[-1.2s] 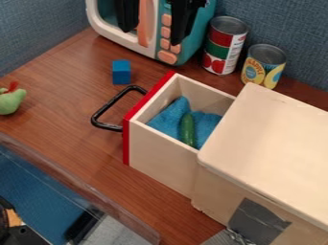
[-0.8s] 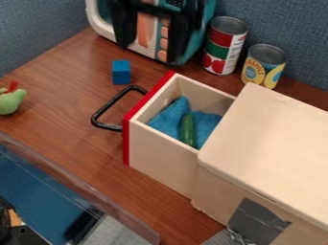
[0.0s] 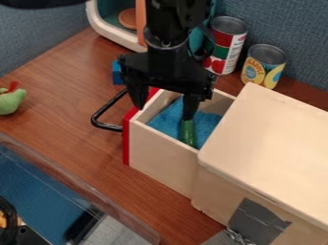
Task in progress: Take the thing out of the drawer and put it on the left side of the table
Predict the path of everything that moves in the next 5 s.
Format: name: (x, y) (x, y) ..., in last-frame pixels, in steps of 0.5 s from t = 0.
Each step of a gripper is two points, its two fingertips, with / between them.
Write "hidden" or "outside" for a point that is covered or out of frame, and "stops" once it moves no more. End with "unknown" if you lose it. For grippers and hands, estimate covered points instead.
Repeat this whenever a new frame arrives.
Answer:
green toy cucumber: (188, 133) (188, 133) (186, 132) (186, 131) (184, 131) (184, 128) (191, 110) (159, 76) (113, 64) (84, 64) (55, 65)
black robot gripper: (140, 109)/(187, 120) (154, 114)/(198, 109) (161, 122)/(206, 113) (162, 134)/(208, 125) (167, 138)/(199, 131) (175, 134)/(192, 130) (179, 113)/(198, 109) (149, 81)/(168, 76) (102, 68)/(122, 65) (75, 69)/(92, 66) (47, 69)/(63, 68)

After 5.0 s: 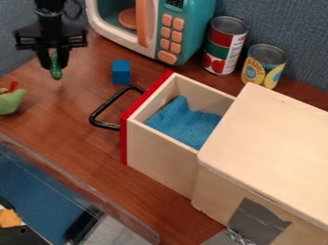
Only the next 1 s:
green toy cucumber: (55, 65) (50, 78) (58, 78)
black robot gripper: (47, 69)/(63, 68) (40, 82)/(59, 81) (25, 69)/(63, 66)

